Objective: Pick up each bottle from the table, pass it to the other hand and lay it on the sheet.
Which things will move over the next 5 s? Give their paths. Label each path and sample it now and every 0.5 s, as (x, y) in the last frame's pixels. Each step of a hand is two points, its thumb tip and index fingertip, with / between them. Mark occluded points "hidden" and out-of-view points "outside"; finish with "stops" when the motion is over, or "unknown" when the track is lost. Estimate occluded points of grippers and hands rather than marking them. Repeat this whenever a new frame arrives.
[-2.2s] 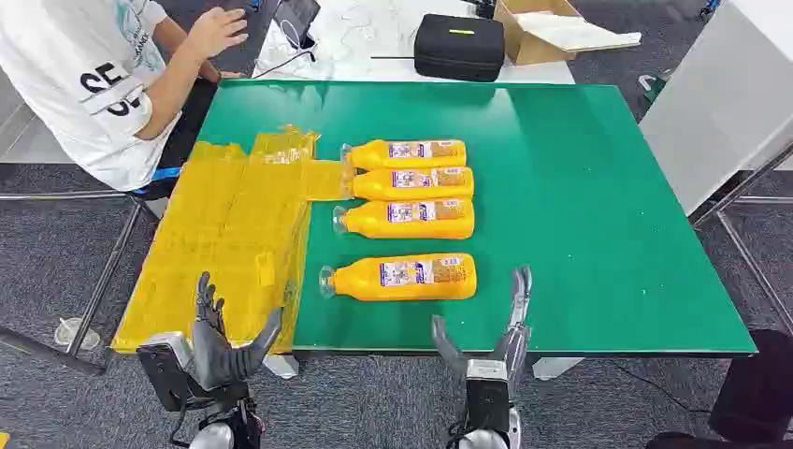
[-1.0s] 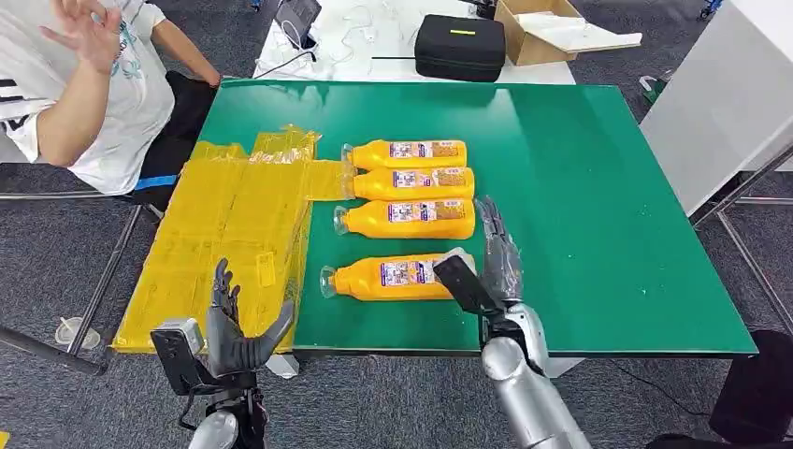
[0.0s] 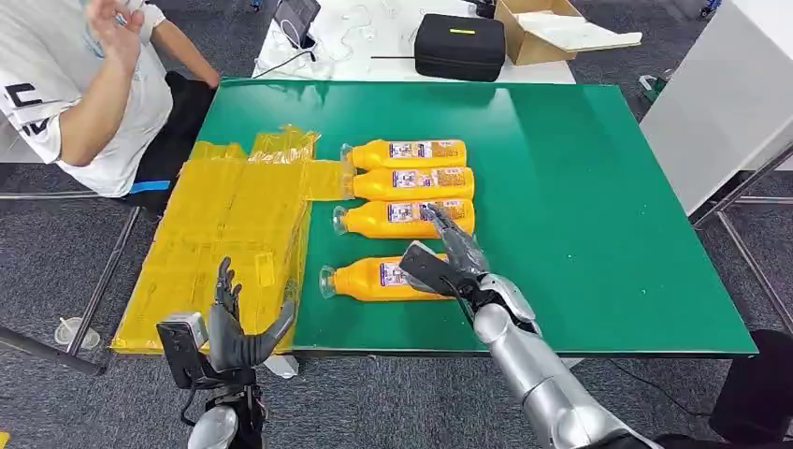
orange detergent bottle: (401, 278) (401, 278) (401, 278) (401, 276) (401, 272) (395, 263) (391, 228) (443, 190) (394, 224) (345, 258) (298, 282)
left robot hand: (292, 300)/(227, 258) (293, 302)/(230, 259) (294, 307)/(234, 262) (294, 308)/(234, 263) (296, 308)/(237, 264) (298, 308)/(238, 265) (294, 306)/(234, 266) (294, 289)/(235, 252) (304, 289)/(259, 247) (313, 290)/(282, 241) (313, 285)/(292, 235)
right robot hand: (410, 283)/(424, 207) (394, 287)/(398, 210) (402, 300)/(394, 229) (423, 302)/(414, 235) (423, 297)/(411, 241) (418, 288)/(405, 241) (413, 265)/(415, 215) (437, 244)/(477, 191) (396, 275)/(426, 220) (355, 305)/(375, 248) (325, 327)/(338, 268)
human hand on the left: (140, 14)/(123, 4) (140, 14)/(121, 2) outside outside outside (155, 13)/(171, 24) (160, 32)/(175, 43) (167, 54)/(181, 66) (166, 56)/(179, 69) stops

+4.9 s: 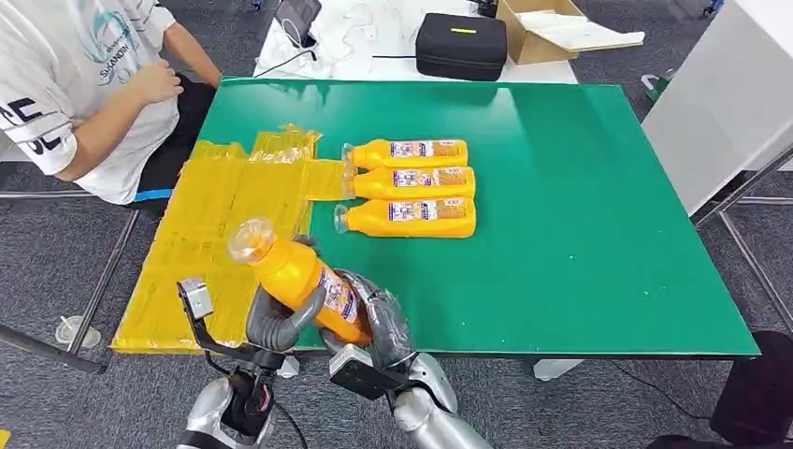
orange detergent bottle: (306, 285) (266, 267) (225, 248) (179, 226) (186, 223) (245, 244) (244, 248) (252, 265) (251, 266) (248, 271) (248, 262)
orange detergent bottle: (408, 218) (408, 218) (408, 218) (408, 218) (408, 218) (408, 218) (408, 218) (408, 218) (413, 225) (436, 259) (442, 286)
left robot hand: (321, 290)/(301, 237) (283, 264)/(258, 225) (245, 238)/(214, 214) (204, 210)/(169, 198) (213, 221)/(198, 199) (264, 264)/(284, 220) (263, 268)/(281, 223) (265, 290)/(283, 231) (264, 297)/(281, 232) (260, 300)/(272, 230) (265, 283)/(248, 213)
right robot hand: (322, 330)/(335, 272) (335, 318)/(354, 252) (347, 305)/(373, 232) (368, 293)/(392, 213) (388, 288)/(388, 203) (387, 287)/(373, 193) (377, 291)/(357, 200) (370, 291)/(338, 208) (368, 291)/(338, 211) (366, 291)/(341, 216) (367, 294)/(346, 220)
human hand on the left: (165, 61)/(177, 73) (162, 60)/(174, 72) (159, 59)/(171, 71) (157, 58)/(169, 70) (157, 58)/(170, 71) (157, 61)/(170, 73) (159, 61)/(171, 73) (171, 55)/(183, 67) (328, 177)/(353, 186) (363, 277)/(407, 260) (352, 290)/(393, 280)

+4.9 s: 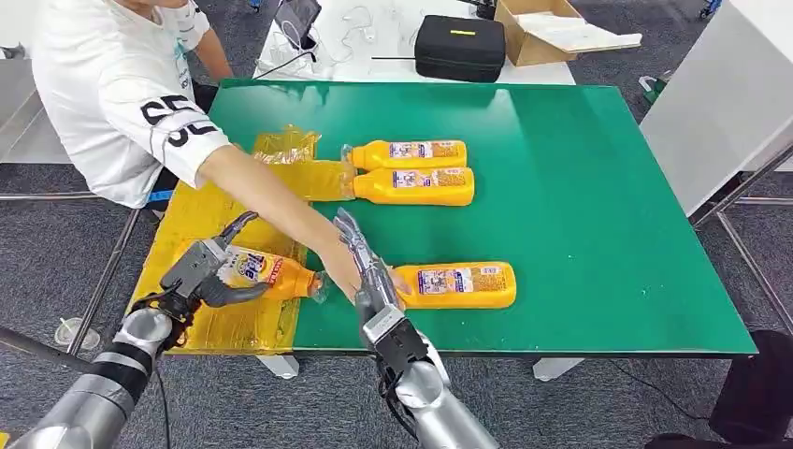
orange detergent bottle: (249, 272) (241, 222) (234, 173) (231, 143) (236, 140) stops
orange detergent bottle: (442, 287) (440, 286) (438, 286) (436, 284) (437, 280) (437, 275) (435, 273) (435, 232) (421, 226) (372, 258) (326, 277)
orange detergent bottle: (410, 186) (410, 186) (410, 186) (410, 186) (410, 186) (410, 186) (410, 186) (410, 186) (410, 186) (410, 186) (419, 224)
left robot hand: (269, 285)/(256, 213) (252, 274)/(213, 211) (235, 263)/(170, 210) (230, 258)/(153, 211) (244, 262)/(176, 216) (256, 263)/(193, 219) (262, 264)/(201, 221) (277, 272)/(224, 226) (311, 284)/(277, 223) (337, 293)/(307, 224) (341, 293)/(314, 223)
right robot hand: (361, 294)/(337, 218) (391, 294)/(381, 226) (422, 295)/(425, 234) (445, 297)/(450, 238) (458, 300)/(449, 237) (460, 298)/(444, 244) (456, 296)/(440, 249) (444, 267)/(458, 217) (421, 269)/(454, 217) (380, 301)/(402, 245) (336, 321)/(358, 263)
human hand on the left: (365, 304)/(410, 291) (297, 236)/(322, 235) (229, 168)/(234, 178) (188, 128)/(181, 144) outside outside (107, 22)/(125, 26) (112, 21)/(128, 26) (137, 17)/(149, 27) (264, 116)/(281, 113) (351, 228)/(365, 212)

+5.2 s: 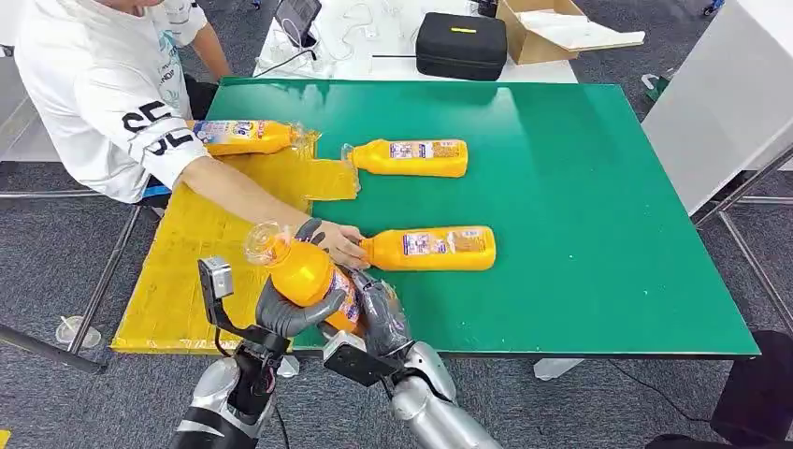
orange detergent bottle: (313, 283) (312, 283) (299, 279) (262, 250) (202, 224) (211, 240) (220, 256) (226, 263) (231, 268) (235, 270) (234, 259)
orange detergent bottle: (425, 249) (434, 277) stops
left robot hand: (341, 291)/(317, 221) (336, 289)/(332, 246) (323, 279)/(310, 239) (284, 240)/(263, 209) (233, 212)/(203, 193) (239, 241)/(228, 211) (245, 270)/(253, 228) (251, 282)/(265, 234) (257, 291)/(274, 237) (267, 294)/(275, 234) (269, 282)/(256, 224)
right robot hand: (321, 325)/(347, 269) (318, 326)/(335, 268) (316, 327)/(331, 258) (332, 303)/(357, 229) (373, 281)/(387, 208) (379, 272)/(420, 195) (384, 262)/(453, 182) (376, 263)/(448, 184) (364, 267)/(434, 189) (356, 270)/(418, 194) (359, 274)/(402, 207)
human hand on the left: (358, 258)/(368, 239) (361, 278)/(375, 267) (288, 164)/(297, 179) (154, 66)/(161, 71) (136, 27)/(147, 31) (139, 30)/(149, 35) (142, 34)/(152, 40) (151, 92)/(156, 101) (162, 163)/(161, 176) (178, 217)/(168, 238) (193, 229)/(179, 261)

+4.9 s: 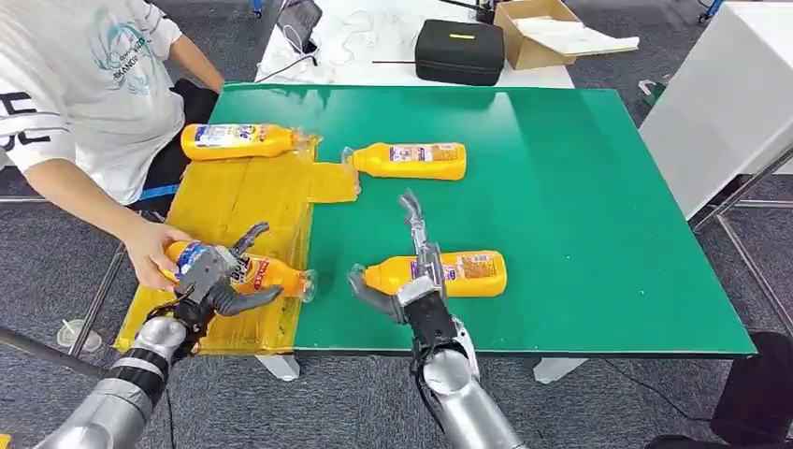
orange detergent bottle: (235, 270) (230, 215) (234, 185) (237, 161) stops
orange detergent bottle: (432, 274) (432, 274) (434, 273) (436, 271) (437, 267) (437, 256) (437, 245) (426, 242) (366, 264) (315, 283) (308, 290)
left robot hand: (280, 289)/(266, 226) (226, 252)/(216, 217) (229, 250)/(189, 211) (234, 248)/(171, 206) (249, 248)/(193, 206) (274, 263)/(230, 211) (299, 277)/(268, 216) (323, 291)/(300, 223) (340, 300)/(315, 229) (342, 298)/(325, 230) (337, 298)/(321, 238)
right robot hand: (354, 270)/(403, 198) (379, 288)/(399, 239) (416, 293)/(420, 235) (446, 295)/(436, 235) (444, 290)/(431, 245) (441, 284)/(443, 237) (438, 277)/(455, 230) (424, 278)/(453, 228) (372, 306)/(393, 252) (326, 326)/(337, 264) (317, 333)/(326, 269)
human hand on the left: (196, 239)/(178, 272) (183, 190)/(182, 220) (183, 164)/(185, 188) (178, 138)/(184, 156) (163, 121)/(170, 132) (168, 126)/(173, 140) (173, 131)/(175, 148) stops

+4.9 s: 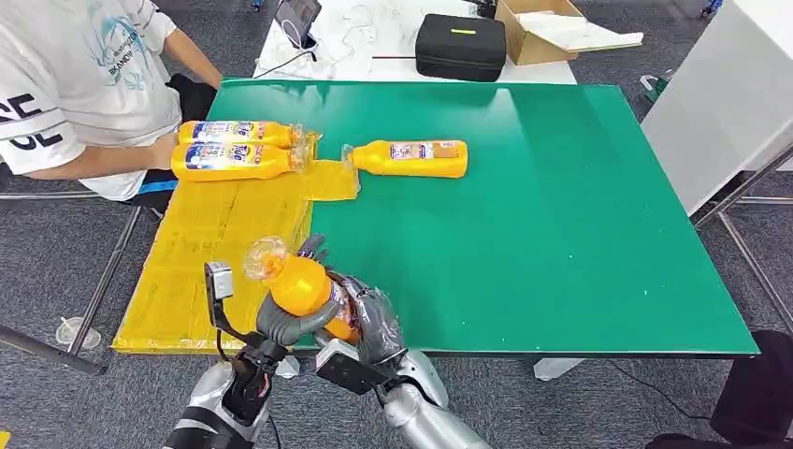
orange detergent bottle: (310, 291) (302, 286) (294, 280) (265, 254) (204, 223) (232, 229) (226, 255) (228, 268) (230, 268) stops
orange detergent bottle: (408, 159) (408, 159) (408, 159) (408, 159) (428, 244) (421, 267) stops
left robot hand: (338, 300)/(322, 237) (332, 291)/(314, 242) (326, 283)/(306, 247) (292, 247)/(270, 221) (239, 216)/(204, 198) (252, 245)/(260, 206) (244, 279)/(264, 241) (247, 291)/(261, 250) (253, 295)/(268, 245) (259, 306)/(273, 238) (271, 301)/(274, 234)
right robot hand: (318, 332)/(327, 270) (310, 334)/(323, 264) (301, 335)/(318, 257) (362, 291)/(388, 217) (426, 287)/(446, 195) (423, 281)/(433, 183) (421, 283)/(425, 186) (414, 284)/(411, 189) (406, 285)/(402, 194) (400, 285)/(390, 201) (399, 285)/(389, 205)
human hand on the left: (177, 134)/(177, 153) (173, 117)/(178, 131) (170, 100)/(178, 110) (365, 151)/(382, 138) (377, 232)/(392, 242) (380, 201)/(394, 213) (242, 6)/(256, 16) outside outside outside outside

